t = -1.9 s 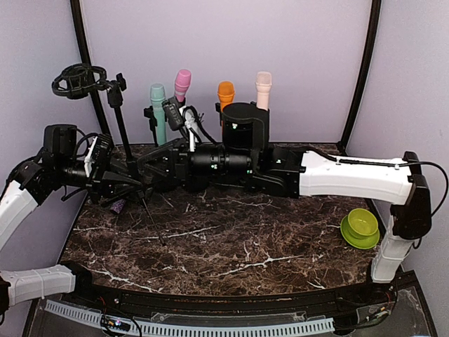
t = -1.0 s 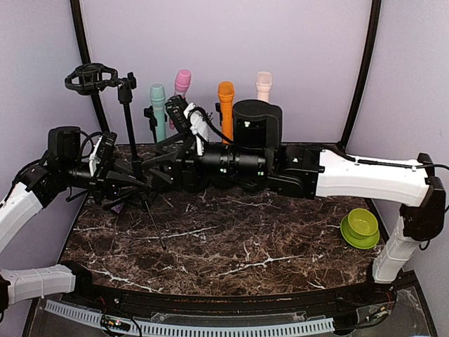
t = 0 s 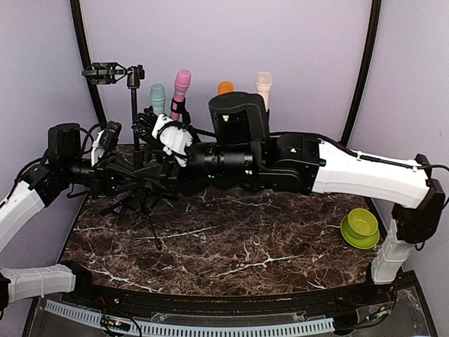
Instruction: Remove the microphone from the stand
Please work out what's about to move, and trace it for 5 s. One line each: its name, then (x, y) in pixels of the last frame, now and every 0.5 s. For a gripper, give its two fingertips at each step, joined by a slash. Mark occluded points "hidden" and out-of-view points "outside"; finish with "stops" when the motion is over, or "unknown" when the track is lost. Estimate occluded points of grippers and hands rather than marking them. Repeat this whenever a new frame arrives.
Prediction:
black tripod microphone stand with shock mount: (130, 149) (131, 149) (130, 150) (130, 150) (129, 151) (129, 152) (128, 154) (127, 156) (126, 157) (123, 161) (117, 164)
robot's left gripper: (145, 178)/(143, 181) (146, 179)/(144, 181) (145, 180)/(143, 183) (145, 182)/(142, 184) (144, 182)/(142, 185) (144, 183)/(142, 186) (144, 187)/(142, 191) (144, 190)/(142, 194) (143, 191)/(141, 196) (142, 195)/(140, 200) (143, 200)/(141, 206)
robot's right gripper: (136, 175)/(144, 152) (140, 176)/(146, 152) (146, 170)/(150, 150) (145, 172)/(149, 153) (143, 168)/(146, 153) (144, 168)/(146, 158) (143, 174)/(145, 164) (143, 176)/(146, 168) (143, 179)/(146, 172) (143, 186)/(145, 182) (143, 188)/(143, 189)

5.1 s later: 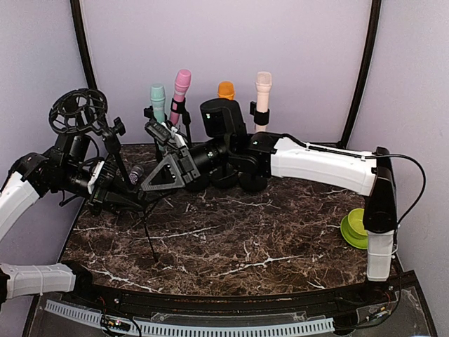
black tripod microphone stand with shock mount: (116, 164) (119, 163) (134, 163) (152, 167) (159, 172) (161, 174) (161, 175) (161, 175) (161, 175) (160, 173) (154, 168)
robot's left gripper: (143, 201)/(141, 206) (144, 200)/(142, 205) (149, 197)/(148, 202) (154, 201)/(152, 204) (157, 206)/(155, 210) (160, 212)/(157, 215) (160, 212)/(157, 216) (159, 212)/(157, 216) (159, 212)/(157, 215) (158, 212)/(156, 216) (155, 207)/(152, 211)
robot's right gripper: (144, 188)/(144, 189) (158, 183)/(174, 176) (165, 189)/(183, 173) (177, 188)/(200, 172) (168, 195)/(181, 192) (161, 200)/(168, 203) (163, 206)/(166, 208) (165, 208)/(167, 210) (165, 209)/(167, 210) (165, 210)/(166, 211) (160, 208)/(161, 209)

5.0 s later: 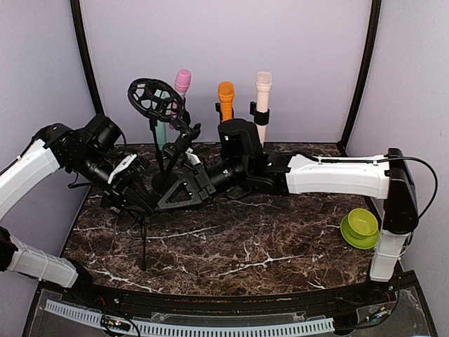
black tripod microphone stand with shock mount: (155, 168) (134, 171) (115, 177) (108, 199) (131, 157) (160, 171) (166, 173) (161, 170) (133, 161) (109, 208) (141, 156)
robot's left gripper: (155, 207)/(153, 212) (157, 206)/(154, 211) (162, 204)/(159, 210) (163, 204)/(161, 209) (165, 195)/(163, 201) (167, 211)/(165, 215) (168, 210)/(165, 214) (167, 209)/(164, 213) (166, 199)/(164, 205) (167, 197)/(165, 202) (170, 193)/(168, 199)
robot's right gripper: (161, 208)/(162, 209) (157, 211)/(156, 215) (154, 218)/(153, 223) (156, 222)/(154, 229) (162, 190)/(164, 198) (171, 203)/(177, 200) (172, 205)/(173, 205) (169, 206)/(169, 208) (164, 209)/(162, 214) (163, 219)/(161, 226) (176, 181)/(172, 192)

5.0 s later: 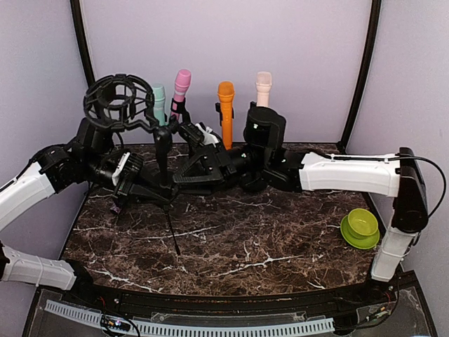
black tripod microphone stand with shock mount: (142, 154) (169, 164) (166, 162) (163, 165) (162, 166) (161, 165) (157, 154) (158, 151) (162, 155) (183, 162) (240, 176)
robot's left gripper: (170, 194)/(168, 200) (173, 200)/(171, 203) (173, 200)/(171, 203) (171, 204)/(168, 208) (171, 205)/(168, 209) (169, 205)/(166, 209) (170, 197)/(166, 202) (175, 189)/(173, 193) (177, 195)/(175, 199) (178, 194)/(176, 197) (179, 184)/(170, 212)
robot's right gripper: (175, 181)/(172, 191) (180, 203)/(183, 202) (178, 200)/(182, 200) (176, 195)/(178, 197) (176, 196)/(177, 198) (174, 197)/(174, 200) (172, 192)/(170, 198) (176, 170)/(176, 180) (182, 169)/(194, 156) (169, 175)/(171, 174) (234, 203)/(237, 200)

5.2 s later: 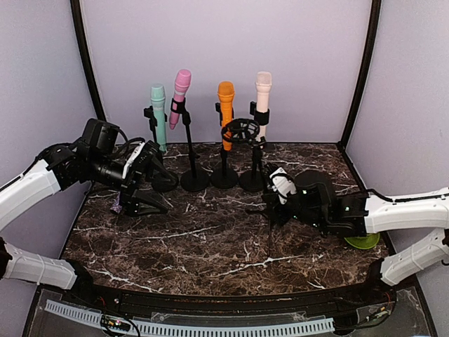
black tripod microphone stand with shock mount: (261, 182) (286, 178) (300, 178) (300, 178) (301, 177) (300, 178) (300, 177) (299, 177) (306, 171) stops
robot's left gripper: (176, 182)/(167, 211) (175, 181)/(167, 211) (174, 177)/(165, 208) (173, 176)/(164, 205) (173, 176)/(164, 205) (173, 177)/(164, 204) (173, 177)/(164, 204) (173, 177)/(164, 204) stops
robot's right gripper: (264, 195)/(267, 193) (276, 192)/(293, 183) (299, 175)/(325, 171) (305, 115)/(326, 120) (306, 149)/(316, 149) (303, 150)/(313, 151) (300, 152)/(310, 154) (297, 154)/(309, 156) (294, 181)/(319, 182) (309, 161)/(331, 171) (320, 143)/(336, 154)

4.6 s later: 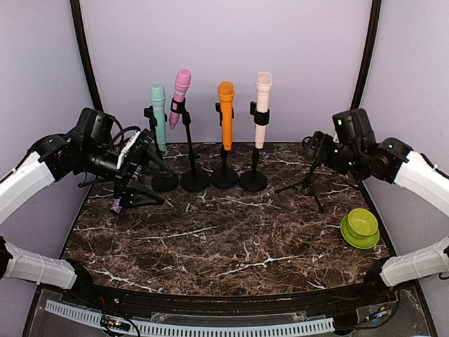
black tripod microphone stand with shock mount: (309, 173) (309, 173) (308, 173) (306, 169) (287, 169) (253, 163) (219, 157) (190, 153) (183, 150) (175, 149) (169, 151)
robot's left gripper: (172, 174)/(163, 201) (172, 175)/(163, 200) (171, 176)/(163, 199) (171, 177)/(163, 199) (175, 175)/(167, 193) (197, 184)/(186, 198) (194, 186)/(176, 200) (183, 186)/(161, 203) (177, 172)/(164, 184) (180, 180)/(176, 184) (178, 180)/(176, 182)
robot's right gripper: (308, 145)/(329, 157) (319, 150)/(334, 160) (310, 157)/(318, 162) (309, 154)/(312, 156) (291, 154)/(294, 156) (289, 183)/(292, 183) (212, 140)/(218, 139) (183, 139)/(190, 138) (179, 141)/(186, 140) (168, 136)/(174, 135) (152, 150)/(173, 142)

